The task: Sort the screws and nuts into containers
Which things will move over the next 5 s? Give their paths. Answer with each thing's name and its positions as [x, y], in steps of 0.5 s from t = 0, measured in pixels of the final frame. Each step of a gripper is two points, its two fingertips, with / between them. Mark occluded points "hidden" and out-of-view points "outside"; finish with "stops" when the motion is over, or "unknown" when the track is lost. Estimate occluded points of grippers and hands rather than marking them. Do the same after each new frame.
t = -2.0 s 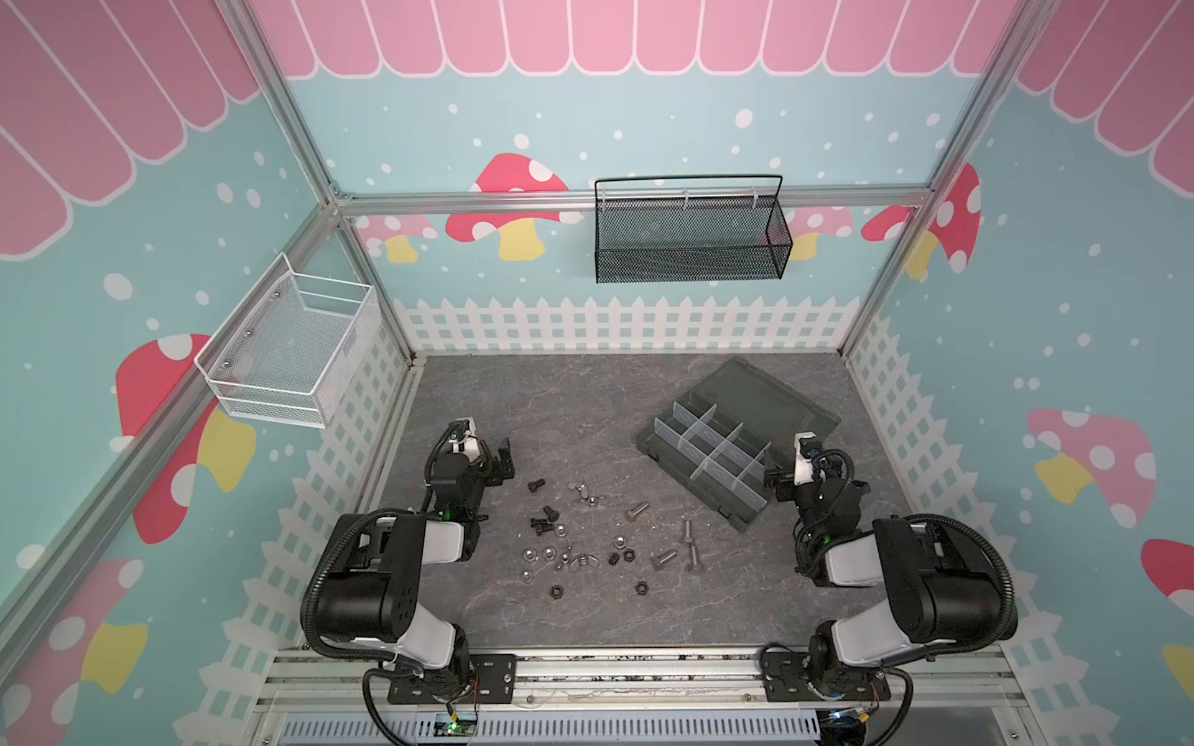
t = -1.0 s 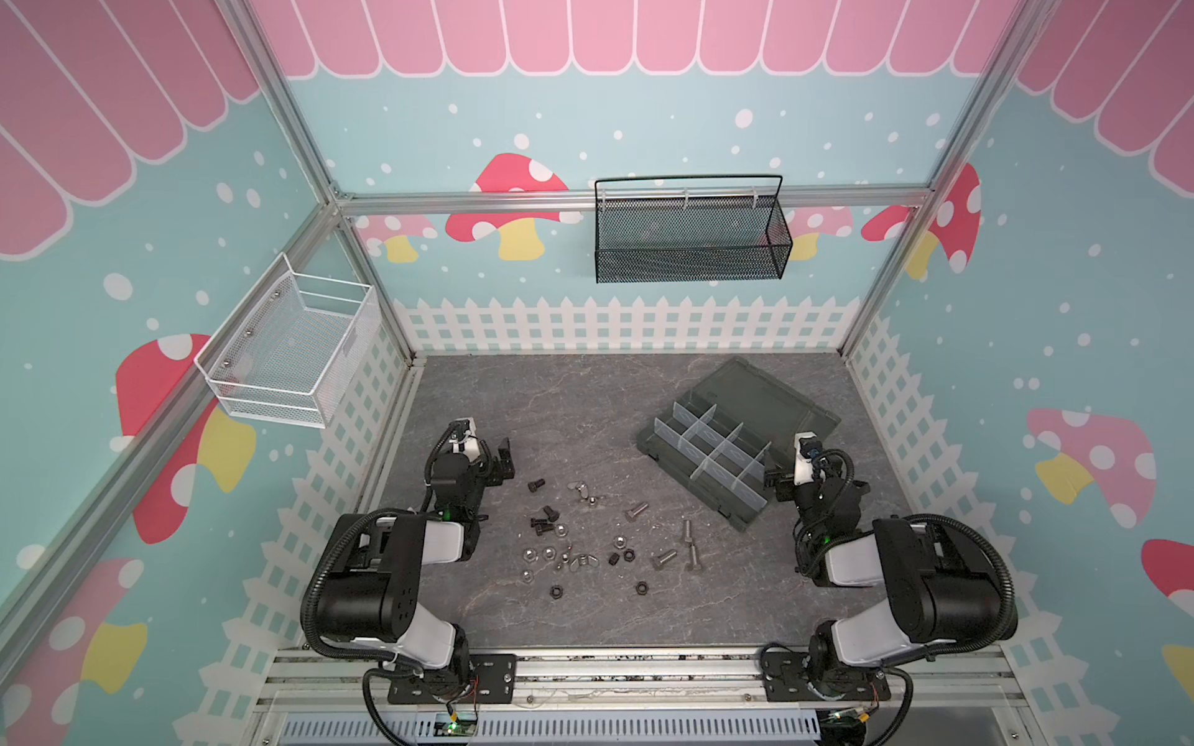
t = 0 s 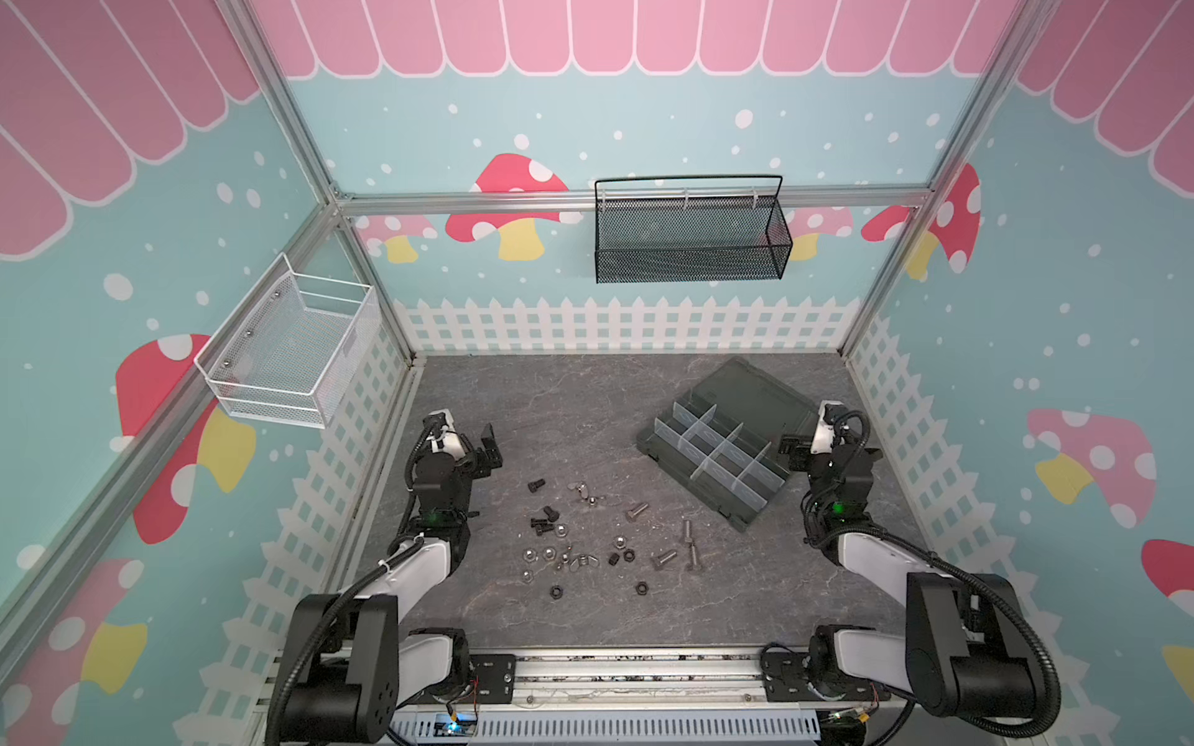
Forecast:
robot's left gripper: [442, 435]/[489, 426] [455, 453]/[500, 437] [496, 483]/[538, 466] stops
robot's right gripper: [787, 420]/[836, 423] [733, 441]/[779, 444] [683, 503]/[727, 504] [678, 524]/[698, 523] [677, 527]/[686, 526] [675, 520]/[680, 519] [697, 469]/[702, 467] [730, 474]/[736, 473] [734, 489]/[740, 487] [732, 497]/[737, 495] [724, 494]/[741, 490]

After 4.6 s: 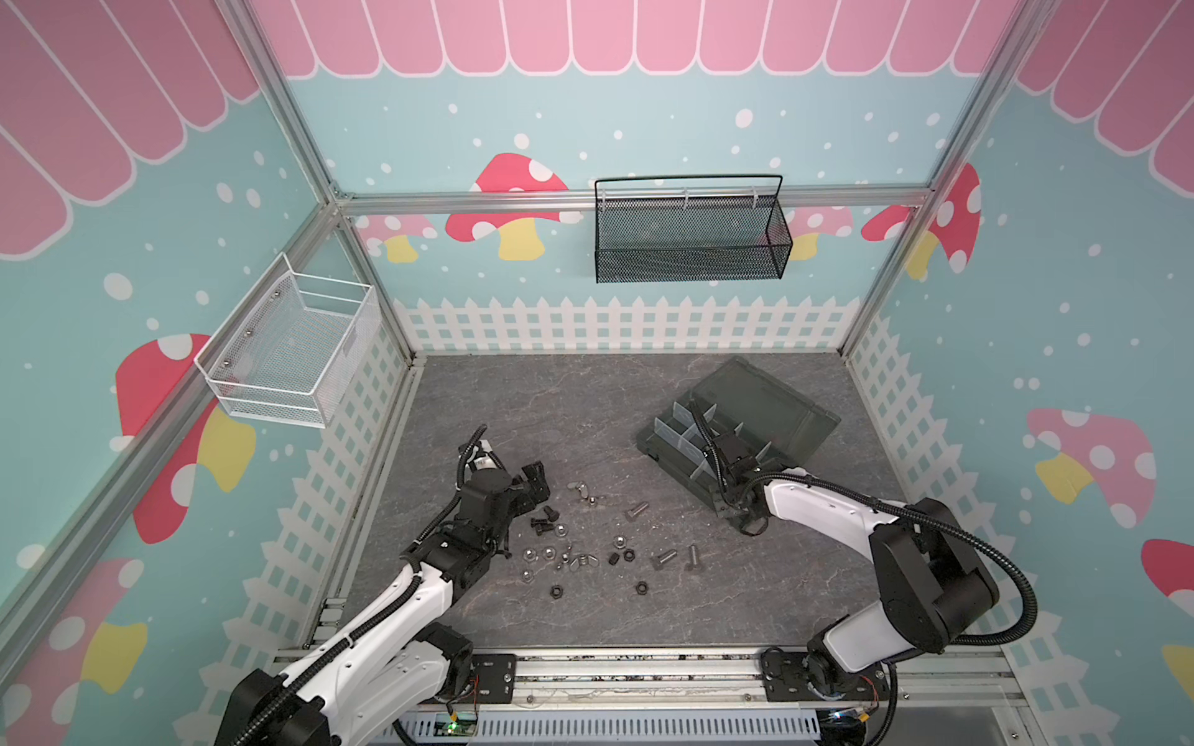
robot's right gripper: [730, 497]/[737, 495] [724, 492]/[740, 488] [697, 504]/[715, 501] [688, 548]/[707, 546] [688, 558]/[704, 556] [689, 559]/[698, 558] [689, 542]/[695, 541] [710, 489]/[716, 488] [720, 470]/[726, 468] [720, 480]/[725, 478] [720, 490]/[726, 488]

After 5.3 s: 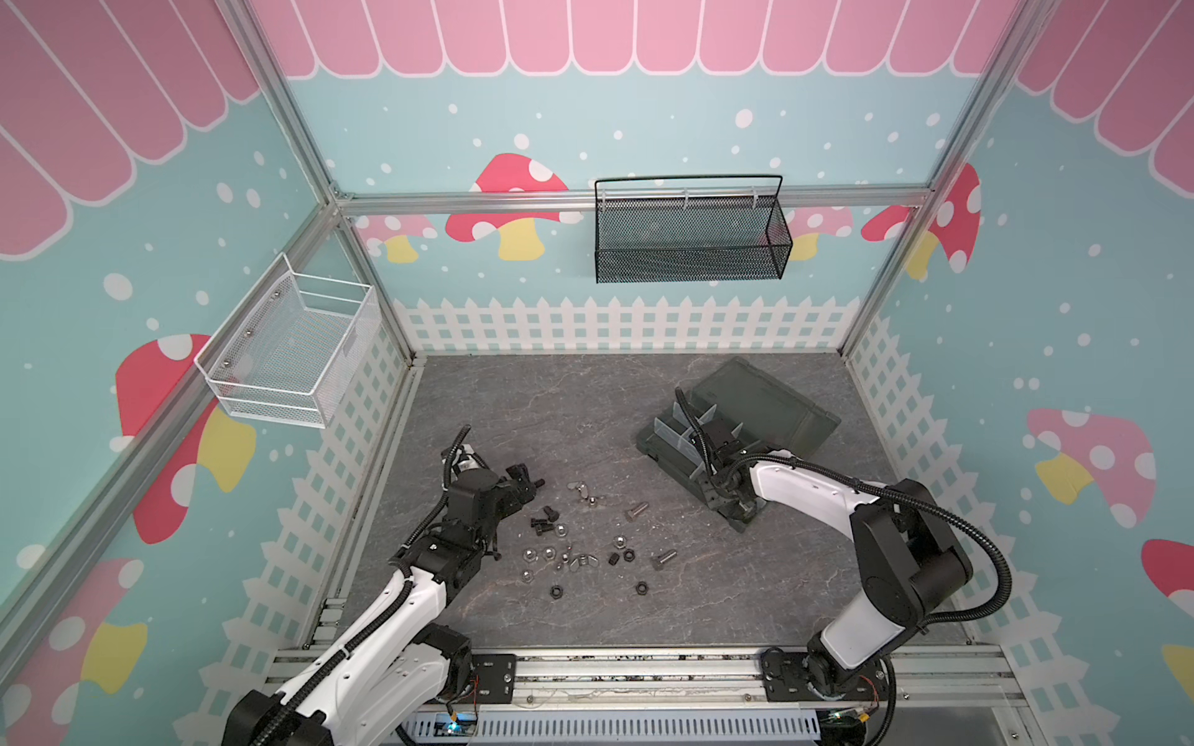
robot's right gripper: [717, 491]/[729, 486] [712, 484]/[729, 479] [675, 491]/[695, 483] [650, 528]/[675, 514] [641, 531]/[669, 514] [629, 516]/[658, 499] [627, 510]/[647, 499] [629, 507]/[636, 503] [630, 507]/[634, 504] [653, 477]/[658, 475] [713, 483]/[718, 482]

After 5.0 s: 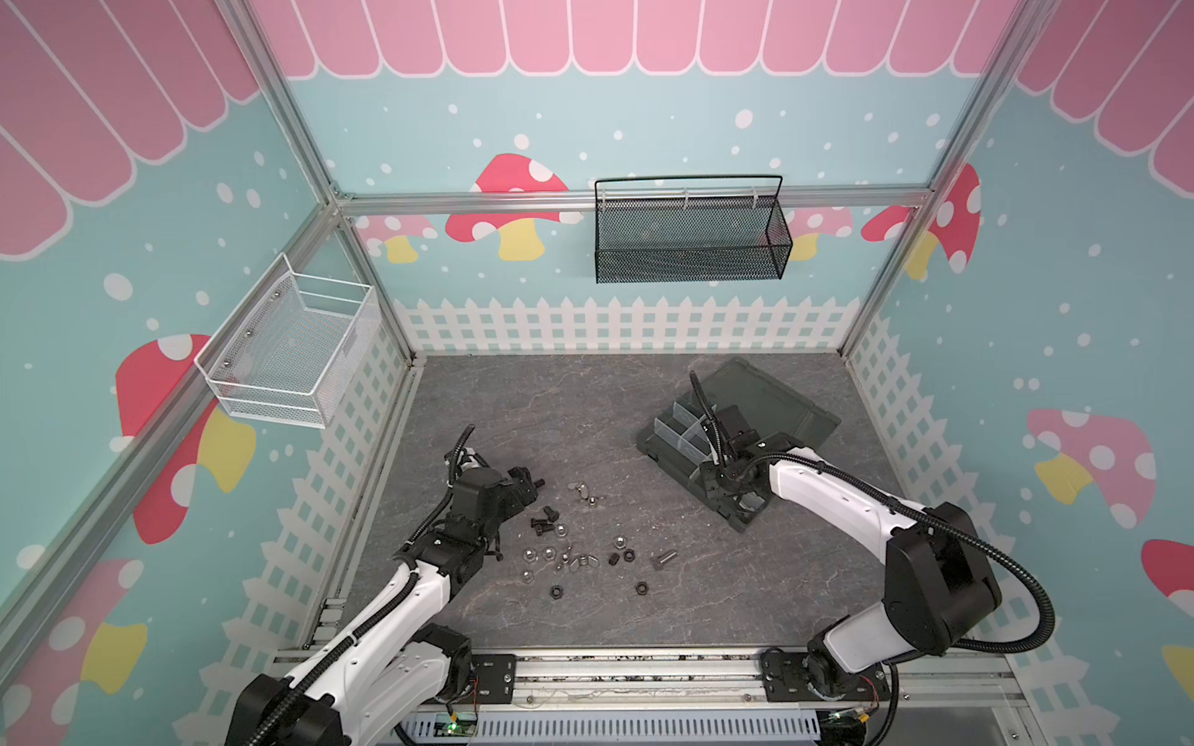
robot's right gripper: [715, 483]/[720, 482] [721, 484]/[726, 483] [713, 489]/[723, 487] [710, 485]/[727, 481] [676, 501]/[699, 496] [647, 546]/[679, 539] [636, 548]/[673, 540] [642, 547]/[683, 540] [653, 558]/[693, 552] [660, 570]/[693, 565] [648, 566]/[674, 562]

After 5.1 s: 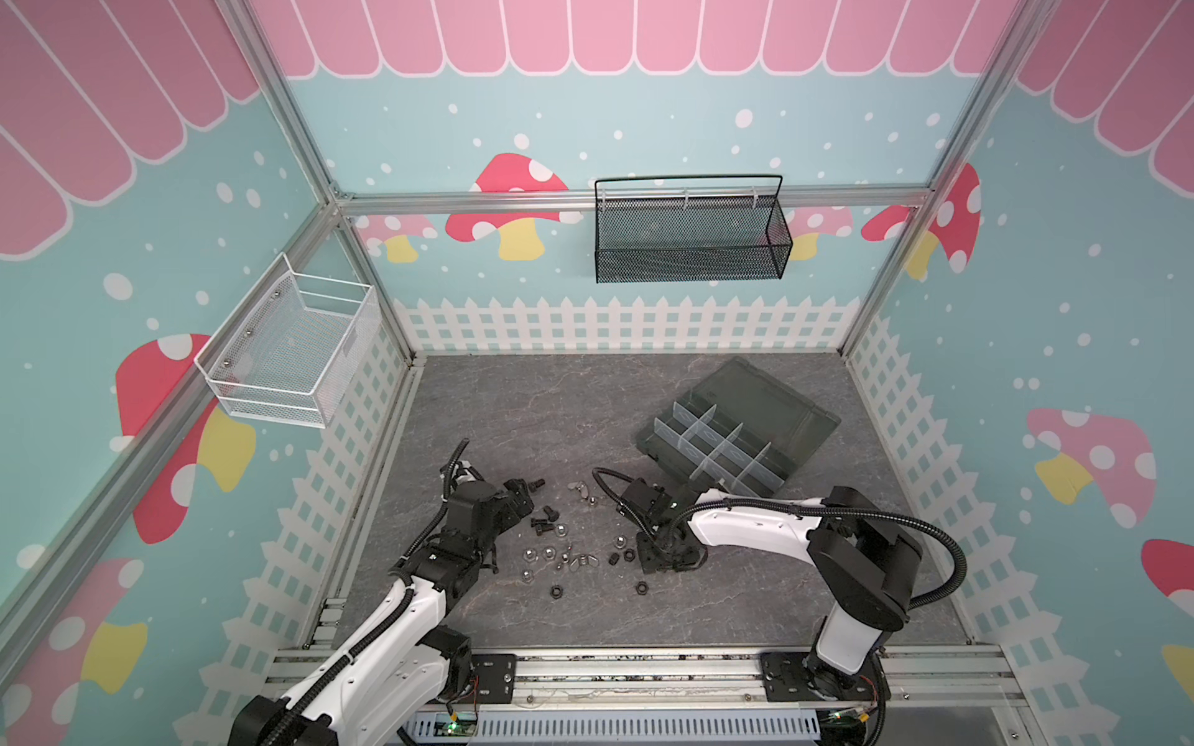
robot's right gripper: [647, 563]/[671, 559] [657, 560]/[663, 559] [672, 537]/[677, 536] [727, 487]/[733, 487] [741, 495]/[746, 494] [740, 495]/[745, 494] [736, 502]/[747, 501] [732, 495]/[745, 494] [701, 483]/[718, 480] [614, 489]/[630, 480] [603, 508]/[616, 496]

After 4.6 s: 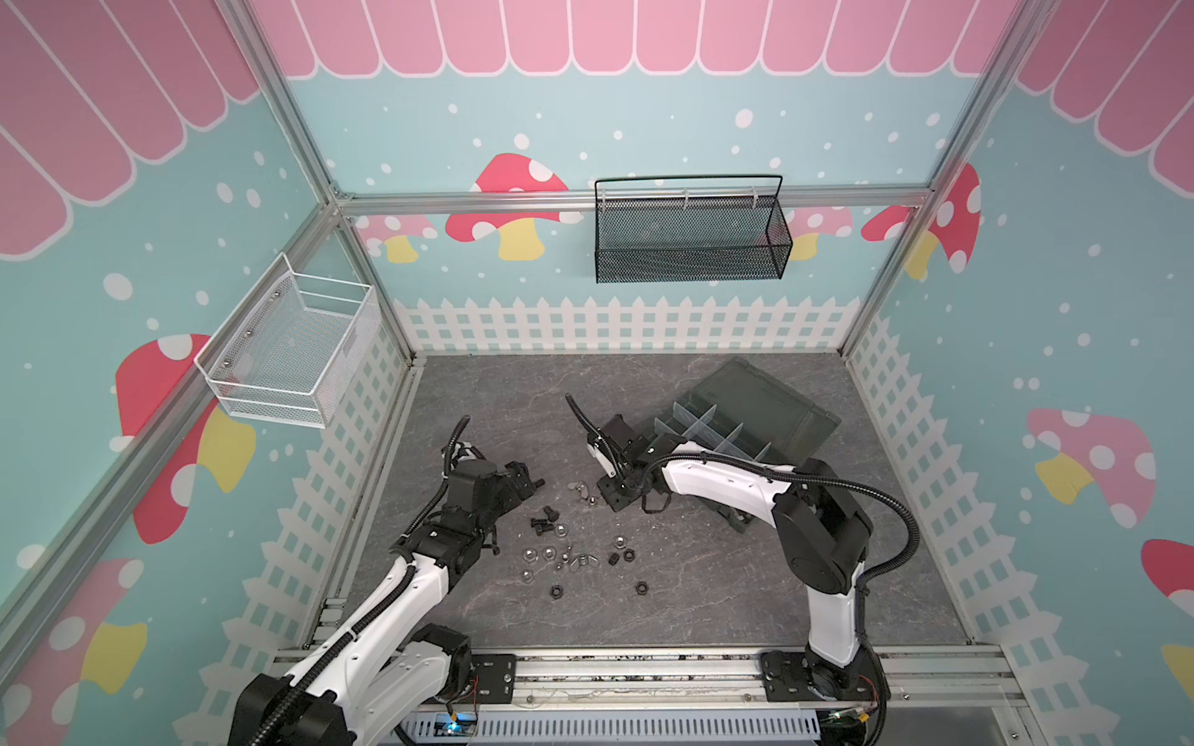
robot's right gripper: [606, 497]/[621, 486] [599, 505]/[612, 493] [592, 505]/[604, 493] [584, 515]/[593, 505] [588, 508]/[589, 508] [596, 503]/[597, 503] [627, 472]/[627, 471] [666, 447]/[667, 446] [673, 453]/[674, 453] [678, 462]/[681, 460] [676, 456]/[686, 451]

